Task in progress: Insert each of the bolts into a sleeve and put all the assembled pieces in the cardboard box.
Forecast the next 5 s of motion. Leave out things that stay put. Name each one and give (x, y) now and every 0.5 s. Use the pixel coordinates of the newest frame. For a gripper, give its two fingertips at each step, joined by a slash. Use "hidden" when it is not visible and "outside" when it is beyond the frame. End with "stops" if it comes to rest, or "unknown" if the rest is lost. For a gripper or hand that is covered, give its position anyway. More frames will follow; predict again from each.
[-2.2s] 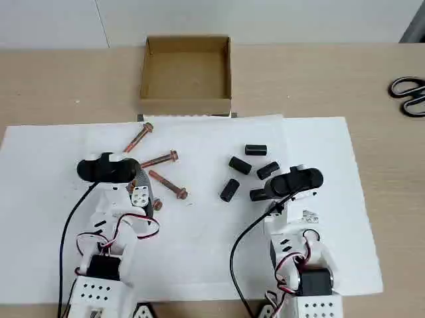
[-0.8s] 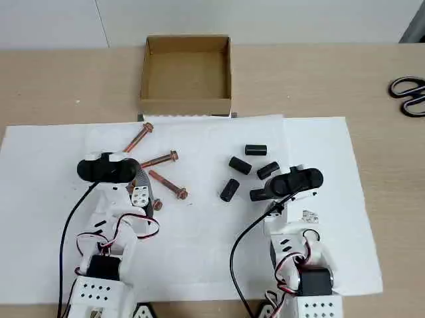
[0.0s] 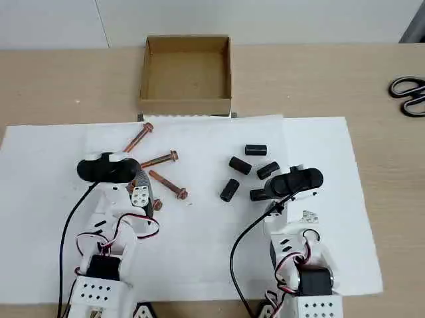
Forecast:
left gripper: (133, 166)/(139, 166) (133, 166)/(139, 166) (133, 166)/(139, 166) (151, 166)/(156, 166) (126, 171)/(131, 172) (101, 175)/(106, 175) (107, 170)/(112, 170) (110, 174)/(116, 174) (111, 174)/(116, 174) stops
right gripper: (276, 182)/(282, 180) (277, 180)/(283, 179) (280, 178)/(286, 177) (299, 175)/(305, 174) (305, 139)/(310, 140) (289, 154)/(297, 163) (274, 154)/(285, 170) (264, 155)/(276, 170) (263, 155)/(276, 171) (261, 160)/(272, 175) (261, 164)/(270, 177)

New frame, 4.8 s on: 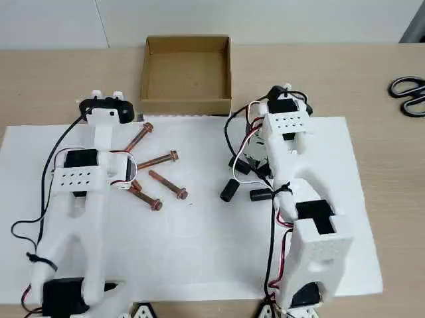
black sleeve: (268, 170) (267, 170) (268, 169) (279, 166) (290, 163) (301, 160) (301, 174) (301, 174) (301, 174) (296, 173) (292, 171)
left gripper: (114, 175)/(119, 176) (114, 175)/(120, 176) (114, 175)/(120, 176) (121, 162)/(129, 168) (128, 150)/(138, 160) (135, 137)/(147, 152) (153, 142)/(163, 159) (156, 150)/(163, 166) (158, 156)/(162, 164) (151, 141)/(155, 148) (144, 125)/(148, 132)
right gripper: (260, 163)/(270, 177) (262, 164)/(270, 176) (264, 164)/(271, 174) (276, 161)/(282, 171) (287, 157)/(293, 168) (299, 154)/(304, 165) (299, 169)/(303, 180) (299, 169)/(303, 180) (299, 169)/(303, 180) (294, 169)/(301, 177) (290, 169)/(299, 175)

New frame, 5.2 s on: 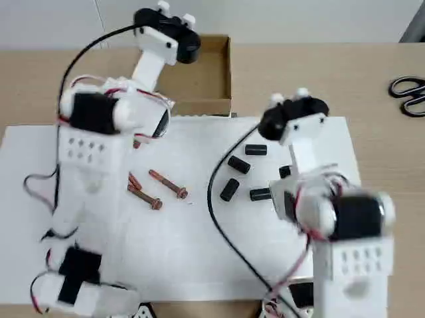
black sleeve: (290, 170) (275, 191) (248, 203) (220, 214) (212, 219) (209, 222) (209, 224) hidden hidden hidden hidden
copper bolt: hidden (139, 134) (140, 160) (170, 182) (185, 193) (190, 197) (199, 209) (208, 221) (216, 224) (240, 204) (245, 172)
left gripper: (141, 119)/(145, 125) (132, 125)/(141, 124) (127, 147)/(139, 140) (155, 172)/(167, 164) (171, 182)/(185, 176) (175, 184)/(190, 178) (184, 194)/(200, 191) (185, 197)/(208, 203) (172, 192)/(200, 203) (134, 180)/(140, 179) (131, 176)/(137, 176)
right gripper: (288, 170)/(298, 174) (267, 195)/(282, 190) (239, 209)/(254, 201) (211, 221)/(226, 211) (203, 226)/(218, 215) (201, 228)/(216, 217) (201, 231)/(215, 219) (203, 231)/(217, 220) (208, 227)/(223, 217) (230, 207)/(246, 199) (236, 174)/(252, 168)

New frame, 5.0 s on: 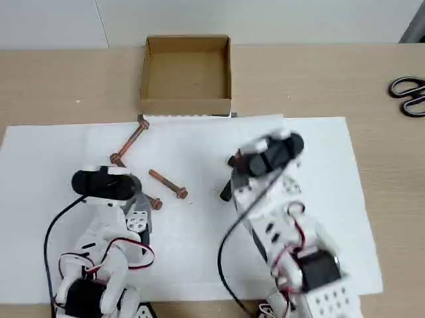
black sleeve: hidden (228, 112) (227, 59) (210, 59) (212, 69) (212, 77) (212, 77) hidden (212, 77) stops
copper bolt: (245, 172) (228, 115) (228, 61) (211, 61) (212, 71) (212, 79) stops
left gripper: (131, 176)/(137, 176) (132, 185)/(137, 185) stops
right gripper: (236, 174)/(252, 168) (222, 116)/(236, 111) (221, 62)/(234, 58) (204, 62)/(216, 58) (207, 73)/(223, 68) (214, 87)/(232, 82) (232, 116)/(248, 112) (246, 145)/(253, 131) (252, 153)/(257, 137) (253, 156)/(258, 141) (255, 156)/(259, 143)

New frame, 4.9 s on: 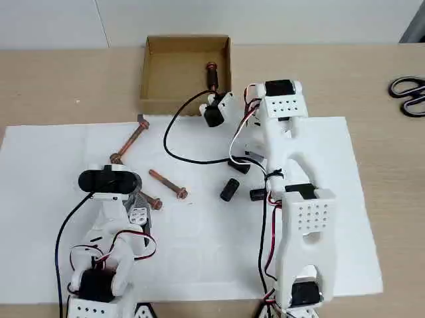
black sleeve: (256, 150) (260, 143) (264, 136) (267, 130) hidden hidden hidden hidden hidden hidden hidden
left gripper: (132, 184)/(137, 184) (132, 184)/(137, 184) (132, 184)/(137, 184) (130, 183)/(136, 183) (122, 175)/(128, 175) (126, 167)/(131, 169) (136, 168)/(139, 173) (148, 176)/(146, 185) (157, 179)/(153, 196) (165, 172)/(160, 191) (164, 177)/(158, 196)
right gripper: (255, 158)/(258, 144) (257, 149)/(263, 138) (260, 140)/(269, 131) (266, 139)/(278, 134) (288, 169)/(301, 170) (307, 177)/(320, 182) (316, 179)/(329, 186) (318, 182)/(330, 189) (314, 190)/(326, 198) stops

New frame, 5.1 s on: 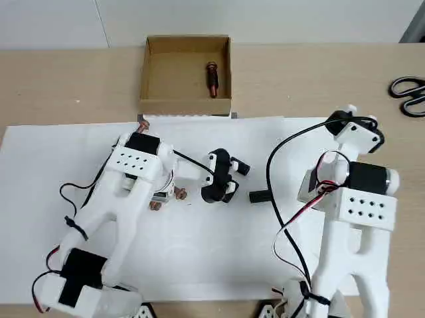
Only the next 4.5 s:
black sleeve: hidden hidden hidden hidden hidden hidden hidden (222, 195) (206, 203) (198, 208)
copper bolt: (169, 185) (169, 185) (169, 185) (167, 166) (146, 109) (141, 132) (135, 154) (130, 177) (155, 183) (174, 186)
left gripper: (163, 178)/(158, 197) (168, 179)/(163, 195) (171, 183)/(167, 190) (169, 162)/(165, 171) (146, 105)/(151, 111) (136, 127)/(144, 129) (127, 149)/(137, 147) (117, 172)/(129, 165) (142, 177)/(155, 171) (162, 179)/(175, 174)
right gripper: (315, 190)/(327, 198) (315, 190)/(327, 198) (315, 189)/(327, 197) (315, 189)/(327, 197) (294, 182)/(309, 184) (267, 189)/(282, 187) (241, 196)/(256, 190) (214, 203)/(229, 193) (198, 210)/(214, 199) (190, 216)/(206, 204)

